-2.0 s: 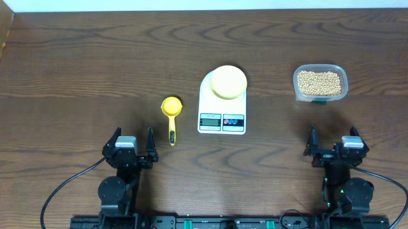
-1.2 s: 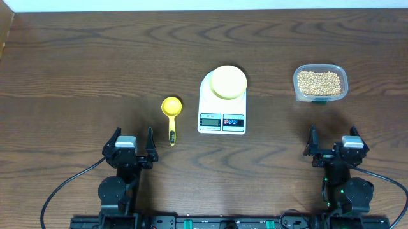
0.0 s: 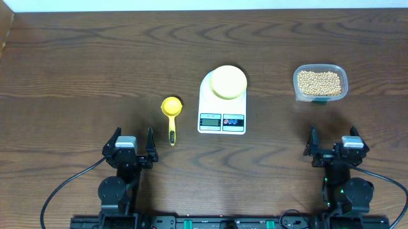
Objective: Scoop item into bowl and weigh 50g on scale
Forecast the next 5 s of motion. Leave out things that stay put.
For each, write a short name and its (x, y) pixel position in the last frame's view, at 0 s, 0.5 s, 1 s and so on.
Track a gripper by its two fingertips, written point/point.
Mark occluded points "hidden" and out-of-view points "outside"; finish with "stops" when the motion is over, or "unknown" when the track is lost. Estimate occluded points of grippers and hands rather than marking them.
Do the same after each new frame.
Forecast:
robot's left gripper: (121, 128)/(150, 129) (121, 128)/(150, 129) (121, 128)/(150, 129) (121, 128)/(150, 129) (121, 128)/(150, 128) (120, 126)/(149, 127) (117, 111)/(146, 111) (115, 88)/(146, 88) (120, 82)/(150, 82) (133, 90)/(159, 90) (138, 101)/(163, 99)

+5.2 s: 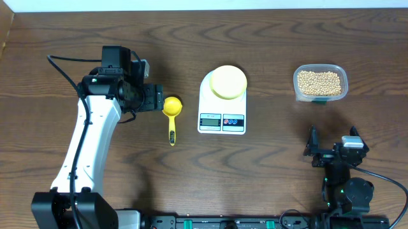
robot's left gripper: (138, 101)/(163, 100) (138, 101)/(163, 100) (140, 103)/(164, 102) (141, 102)/(165, 100) (142, 103)/(166, 101) (146, 103)/(169, 103) (148, 104)/(170, 104) (149, 106)/(171, 106) stops

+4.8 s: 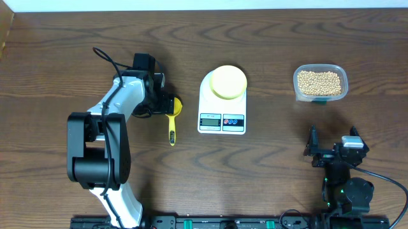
yellow measuring scoop: (171, 116) (171, 116) (170, 114) (162, 90) (147, 44) (144, 34) (141, 24) (140, 19) stops
robot's left gripper: (149, 109)/(171, 110) (149, 108)/(171, 108) (160, 107)/(161, 107) (157, 90)/(158, 90) (131, 30)/(132, 30) (122, 15)/(123, 15) (123, 21)/(124, 20) (122, 15)/(123, 15) stops

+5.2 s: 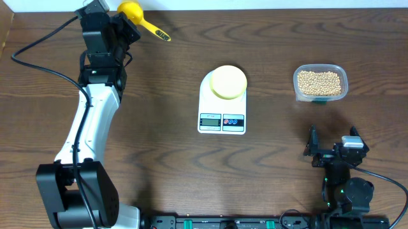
yellow measuring scoop: (140, 18) (140, 18) (144, 16) (150, 12) (153, 7) (152, 4) (152, 3) (152, 3) (152, 3) (164, 5) (182, 7)
robot's left gripper: (122, 15)/(123, 15) (122, 15)/(123, 15) (128, 15)/(129, 14) (138, 13)/(139, 12) (139, 9)/(139, 8) (138, 6)/(139, 5) (138, 6)/(138, 5) (138, 6)/(138, 5) (138, 6)/(138, 5) (140, 6)/(140, 5) (169, 9)/(170, 8)
robot's right gripper: (313, 127)/(350, 128) (313, 127)/(350, 128) (313, 127)/(350, 128) (313, 127)/(350, 128) (313, 127)/(350, 128) (310, 126)/(344, 129) (315, 120)/(350, 123) (303, 87)/(336, 89) (288, 70)/(315, 68) (289, 45)/(305, 40) (269, 38)/(283, 36)

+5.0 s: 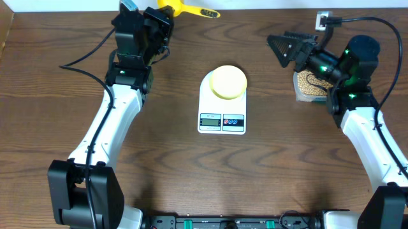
yellow measuring scoop: (182, 7) (206, 13) (230, 21) (240, 24) (240, 24) (241, 24) (259, 24) (284, 25) (284, 30) (283, 34) (284, 35)
robot's left gripper: (169, 9)/(170, 8) (196, 15)/(196, 14) (220, 23)/(220, 22) (227, 25)/(227, 24) (227, 25)/(227, 24) (226, 26)/(227, 24) (211, 29)/(221, 11) (166, 17)/(180, 2) (134, 14)/outside (130, 14)/outside (130, 14)/outside
robot's right gripper: (269, 38)/(283, 36) (259, 37)/(274, 32) (251, 40)/(261, 35) (255, 37)/(255, 37) (256, 35)/(258, 34) (258, 32)/(258, 32) (272, 32)/(272, 32) (298, 36)/(298, 36) (296, 36)/(296, 36) (295, 39)/(295, 39) (295, 40)/(295, 40)

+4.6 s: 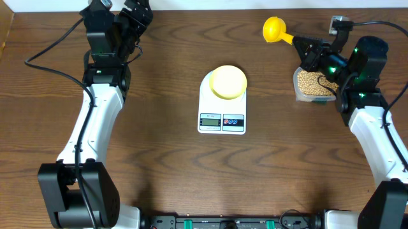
yellow measuring scoop: (283, 34) (284, 36) (284, 36) (285, 36) (286, 35) (290, 32) (294, 29) hidden hidden hidden hidden
robot's left gripper: (130, 14)/outside (130, 14)/outside (130, 14)/outside (130, 14)/outside (130, 14)/outside (131, 14)/outside (131, 14)/outside (132, 18)/outside (154, 17)/(174, 13) (195, 46)/(219, 57) (207, 71)/(229, 87)
robot's right gripper: (295, 39)/(295, 39) (295, 41)/(295, 41) (295, 41)/(295, 41) (295, 41)/(295, 41) (295, 41)/(295, 41) (296, 40)/(296, 40) (307, 32)/(307, 32) (347, 39)/(347, 39) (362, 46)/(362, 46) stops

